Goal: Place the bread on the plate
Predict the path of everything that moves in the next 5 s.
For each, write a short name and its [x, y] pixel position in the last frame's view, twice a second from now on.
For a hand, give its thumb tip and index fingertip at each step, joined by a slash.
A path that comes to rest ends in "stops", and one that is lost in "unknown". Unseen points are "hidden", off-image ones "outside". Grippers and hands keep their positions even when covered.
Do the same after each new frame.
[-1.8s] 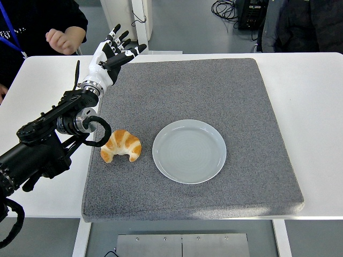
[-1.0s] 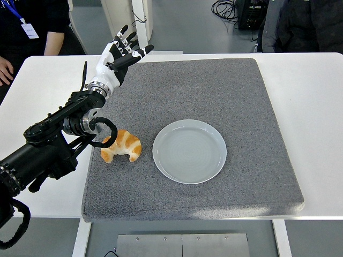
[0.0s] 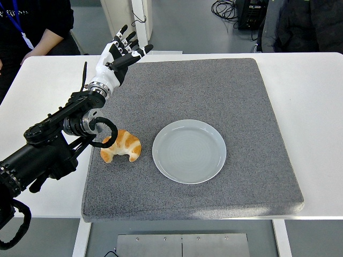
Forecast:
white and black robot hand: [152, 47]/[126, 26] [154, 41]/[130, 22] [156, 37]/[135, 7] [144, 49]/[134, 6] [135, 93]/[140, 48] [116, 125]/[133, 76] [116, 151]/[134, 101] [121, 157]/[139, 108] [121, 157]/[138, 110] [121, 159]/[138, 112] [123, 157]/[139, 113]

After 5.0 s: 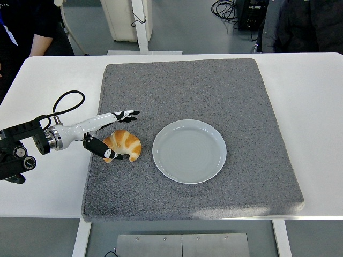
golden croissant: [121, 145] [122, 144] [119, 139] [117, 126] [105, 93] [102, 49] [151, 48] [199, 55] [224, 85] [209, 121] [192, 142]
white and black robot hand: [123, 157]/[139, 112] [127, 156]/[141, 121] [125, 149]/[137, 126] [122, 135]/[134, 118] [111, 103]/[123, 85] [109, 61]/[122, 42] [156, 59]/[171, 42] [202, 67]/[221, 51] [226, 96]/[246, 82] [210, 132]/[230, 120] [193, 151]/[211, 141]

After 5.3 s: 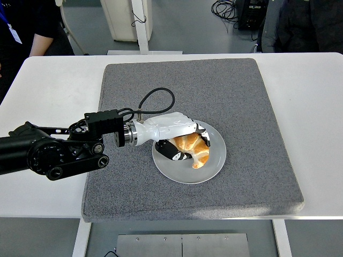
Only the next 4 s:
golden croissant: [189, 147] [184, 147] [184, 147] [183, 145] stops
white and black robot hand: [191, 156]/[209, 146] [187, 156]/[204, 145] [186, 156]/[203, 145] [186, 155]/[205, 139] [185, 156]/[210, 128] [190, 127]/[207, 83] [188, 74]/[186, 23] [149, 31]/[124, 1] [130, 31]/[101, 5]

